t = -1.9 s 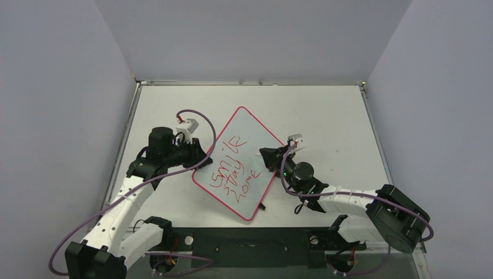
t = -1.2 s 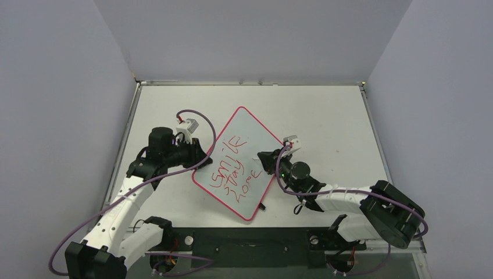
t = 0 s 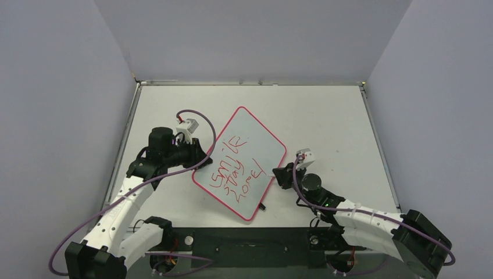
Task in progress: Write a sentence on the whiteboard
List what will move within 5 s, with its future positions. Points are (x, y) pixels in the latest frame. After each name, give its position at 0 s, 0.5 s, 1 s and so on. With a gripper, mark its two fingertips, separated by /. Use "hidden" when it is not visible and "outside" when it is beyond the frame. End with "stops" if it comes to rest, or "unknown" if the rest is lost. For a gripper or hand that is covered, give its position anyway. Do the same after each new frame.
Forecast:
white marker pen: (283, 176) (277, 165) (270, 163) (269, 159) (272, 157) (273, 157) (274, 158) (275, 159) (276, 157) (275, 155) (274, 153)
robot's right gripper: (273, 169)/(275, 169) (266, 159)/(268, 158) (258, 158)/(260, 157) (259, 152)/(261, 152) (261, 150)/(263, 149) (264, 149)/(266, 148) (263, 150)/(265, 150) (265, 151)/(268, 151) (267, 150)/(269, 150) (264, 145)/(266, 145) (263, 144)/(265, 143)

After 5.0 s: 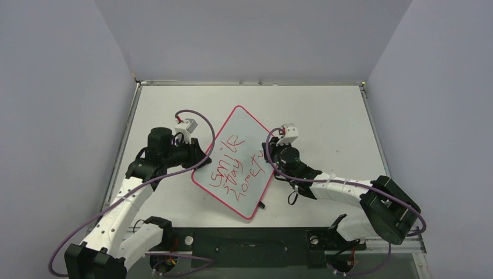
white marker pen: (273, 153) (276, 157) (278, 159) (275, 150) (274, 147) (275, 148) (277, 150) (280, 153) (279, 150) (286, 146) (291, 149)
robot's right gripper: (263, 144)/(265, 143) (266, 147)/(268, 147) (268, 150)/(271, 150) (267, 141)/(269, 141) (264, 133)/(266, 133) (264, 138)/(267, 138) (270, 145)/(272, 145) (272, 145)/(275, 145) (270, 140)/(273, 139) (276, 135)/(279, 135) (283, 138)/(285, 138)

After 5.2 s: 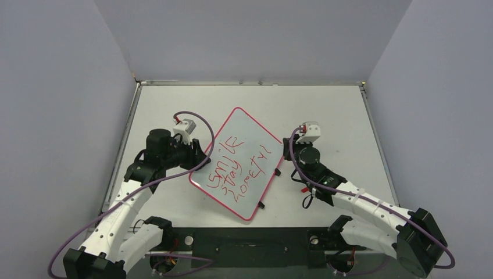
white marker pen: (293, 150) (298, 153) (306, 153) (325, 128) (351, 123) (359, 123) (359, 123) (357, 123) (354, 123) (347, 123) (327, 131)
red marker cap: (306, 189) (306, 189) (306, 189) (306, 189) (306, 189) hidden hidden hidden hidden hidden (268, 165)
robot's left gripper: (203, 157)/(210, 159) (200, 155)/(210, 158) (186, 140)/(199, 143) (224, 130)/(236, 138) (284, 156)/(290, 166) (303, 180)/(307, 190) (303, 183)/(307, 190) (304, 187)/(307, 193) (305, 192)/(306, 194) (296, 185)/(297, 187) (262, 161)/(263, 162)
robot's right gripper: (285, 138)/(287, 138) (290, 144)/(293, 144) (298, 141)/(301, 141) (317, 113)/(320, 114) (346, 106)/(349, 107) (357, 106)/(359, 107) (356, 107)/(358, 108) (355, 107)/(357, 108) (350, 107)/(353, 107) (343, 104)/(346, 105) (325, 116)/(327, 115)

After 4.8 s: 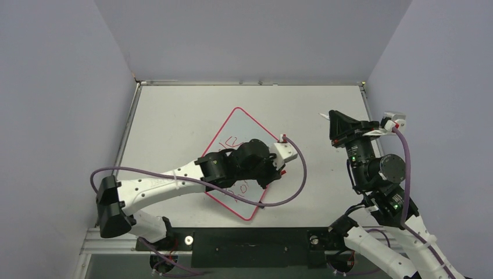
white marker pen: (340, 125) (308, 139) (294, 143) (285, 148) (276, 153) stops
red marker cap: (281, 173) (248, 153) (248, 155) (249, 158) (249, 161) stops
robot's left gripper: (279, 173)/(280, 175) (248, 154)/(249, 156) (248, 161)/(249, 163) stops
robot's right gripper: (331, 110)/(334, 110) (298, 128)/(300, 127) (266, 141)/(267, 140) (262, 148)/(263, 146) stops

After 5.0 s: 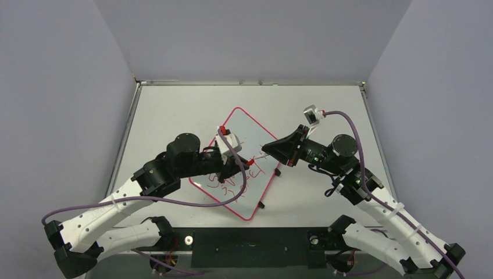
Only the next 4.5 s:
white marker pen: (273, 153) (272, 153) (268, 156) (258, 156) (253, 156) (256, 156) (263, 164) (301, 162) (310, 172) (314, 171)
red marker cap: (250, 163) (249, 163) (248, 164) (244, 166) (240, 166) (242, 166) (253, 176) (293, 173) (310, 185) (316, 184)
robot's left gripper: (248, 163)/(249, 165) (248, 162)/(249, 165) (248, 163)/(249, 166) (246, 168)/(247, 170) (240, 167)/(241, 169) (241, 167)/(243, 169) (251, 144)/(257, 154) (229, 139)/(240, 150) (197, 133)/(212, 140) (190, 135)/(204, 142)
robot's right gripper: (262, 147)/(264, 146) (261, 148)/(262, 147) (258, 152)/(259, 150) (245, 155)/(246, 154) (237, 153)/(239, 153) (240, 153)/(242, 152) (252, 159)/(254, 159) (294, 156)/(297, 157) (301, 167)/(320, 171) (307, 148)/(329, 154)

